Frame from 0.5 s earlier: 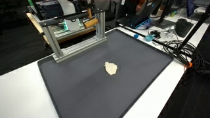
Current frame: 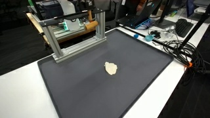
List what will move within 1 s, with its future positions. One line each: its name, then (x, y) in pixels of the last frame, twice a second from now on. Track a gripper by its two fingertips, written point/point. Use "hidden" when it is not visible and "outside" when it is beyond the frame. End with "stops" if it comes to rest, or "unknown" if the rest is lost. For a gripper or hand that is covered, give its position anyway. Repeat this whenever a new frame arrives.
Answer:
gripper: (85, 6)/(91, 5) (86, 6)/(93, 5) outside

